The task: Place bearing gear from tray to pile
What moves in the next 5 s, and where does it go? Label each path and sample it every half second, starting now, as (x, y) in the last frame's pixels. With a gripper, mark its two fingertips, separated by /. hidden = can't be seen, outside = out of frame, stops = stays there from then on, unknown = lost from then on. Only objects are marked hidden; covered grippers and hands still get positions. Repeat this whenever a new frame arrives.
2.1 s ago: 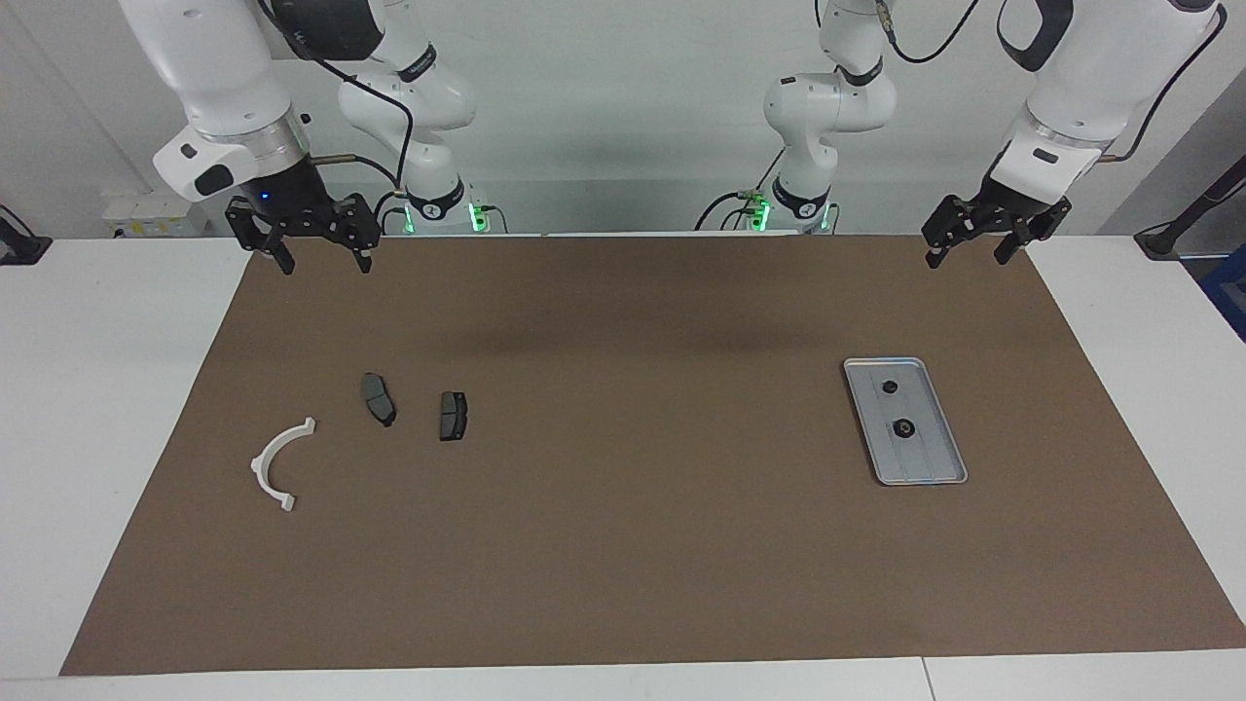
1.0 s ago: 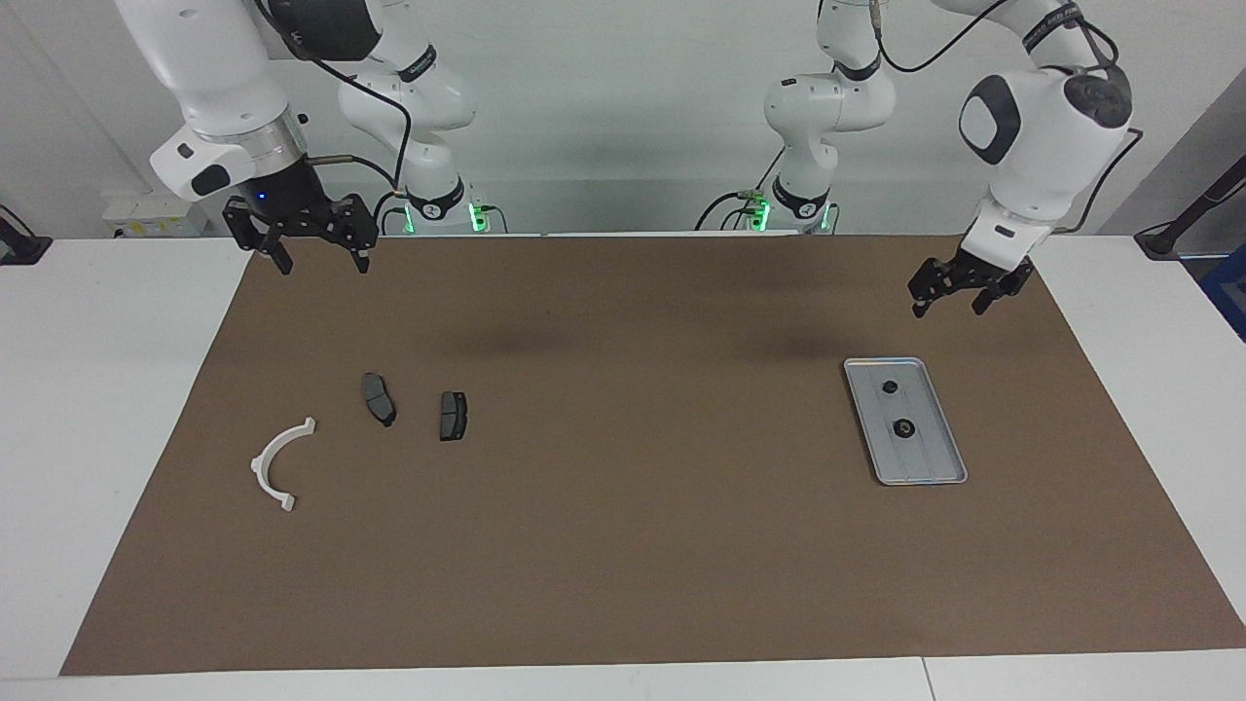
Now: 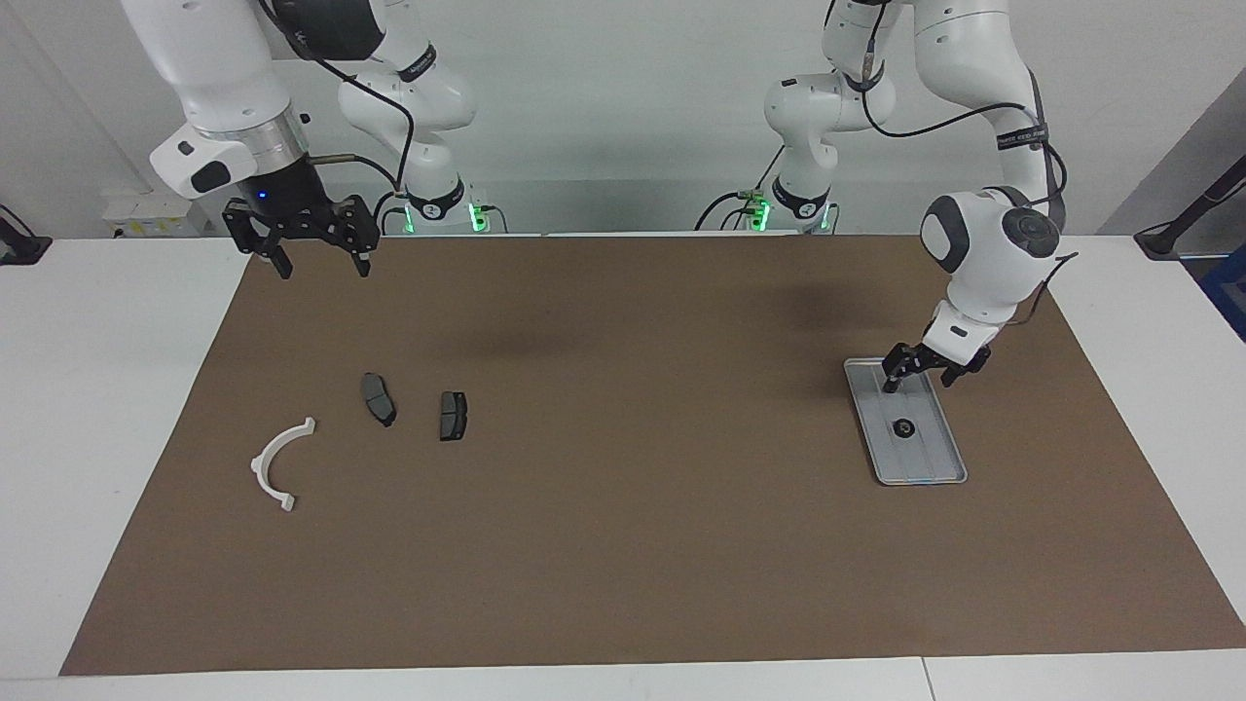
small black bearing gear: (890, 386) (890, 386) (890, 386) (841, 389) (721, 396) (669, 414) stops
robot's left gripper: (894, 387)/(944, 384) (879, 385)/(925, 382) (874, 389)/(901, 387) (893, 391)/(906, 390) (698, 396)/(710, 391) (659, 429)/(671, 423) (667, 434)/(693, 422) (868, 396)/(923, 384) (901, 417)/(949, 412) (904, 432)/(950, 427) (890, 429)/(935, 425)
robot's right gripper: (290, 273)/(362, 272) (290, 274)/(362, 272) (291, 274)/(363, 272) (290, 274)/(362, 273) (287, 275)/(359, 274) (299, 289)/(368, 288) (374, 333)/(436, 336) (480, 369)/(536, 378) (578, 374)/(626, 391) (623, 408)/(670, 430) (637, 416)/(684, 437)

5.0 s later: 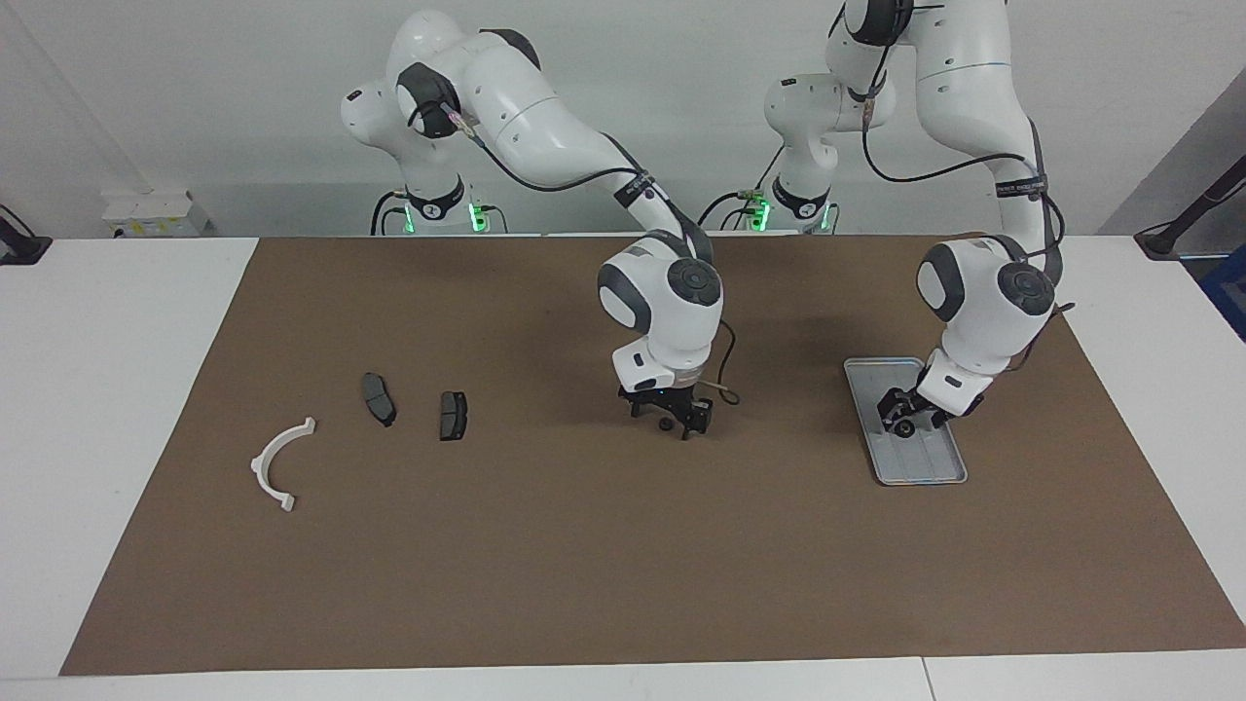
small black bearing gear: (666, 423) (666, 423) (655, 424) (505, 417) (398, 430) (361, 488) (368, 500) stops
larger black bearing gear: (903, 426) (903, 426) (913, 423) (932, 401) (762, 388) (658, 405) stops
robot's left gripper: (891, 429)/(935, 425) (893, 428)/(918, 426) (931, 413)/(951, 412) (920, 400)/(940, 397) (664, 383)/(683, 377) (649, 413)/(666, 407) (648, 414)/(669, 406) (799, 381)/(853, 364) (1002, 318)/(1061, 302) (962, 289)/(1022, 278) (948, 270)/(1009, 261)
robot's right gripper: (637, 416)/(684, 437) (653, 425)/(674, 435) (648, 431)/(659, 437) (488, 418)/(503, 421) (348, 457)/(365, 454) (357, 499)/(373, 498) (358, 507)/(378, 505) (361, 473)/(422, 466) (543, 377)/(598, 395) (623, 380)/(671, 400) (631, 395)/(676, 415)

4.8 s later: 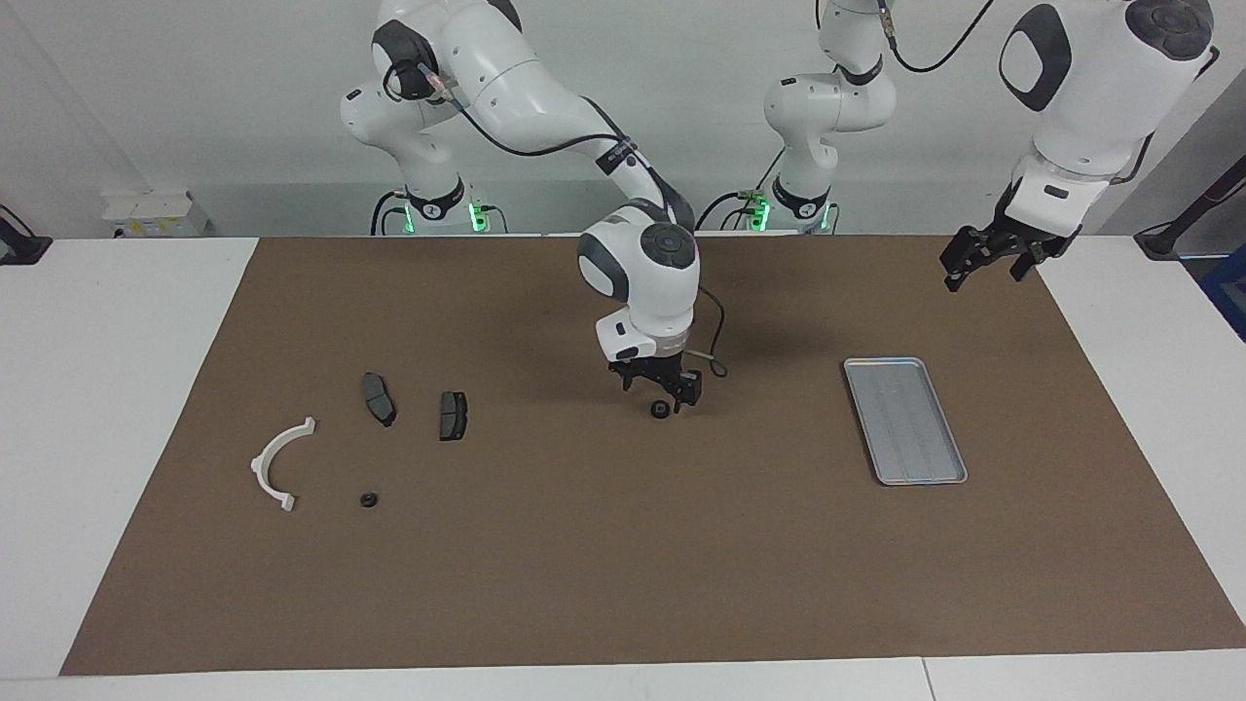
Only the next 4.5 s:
larger black bearing gear: (660, 409) (659, 409) (642, 407) (537, 430) (438, 472) (419, 503) stops
robot's left gripper: (953, 282)/(1012, 272) (943, 261)/(1005, 254) stops
robot's right gripper: (630, 393)/(676, 414) (632, 396)/(675, 415) (644, 402)/(661, 409) (538, 421)/(559, 427) (412, 472)/(435, 472) (412, 502)/(434, 501) (391, 498)/(442, 496) (364, 471)/(424, 471) (322, 341)/(390, 344) (309, 212)/(380, 215)

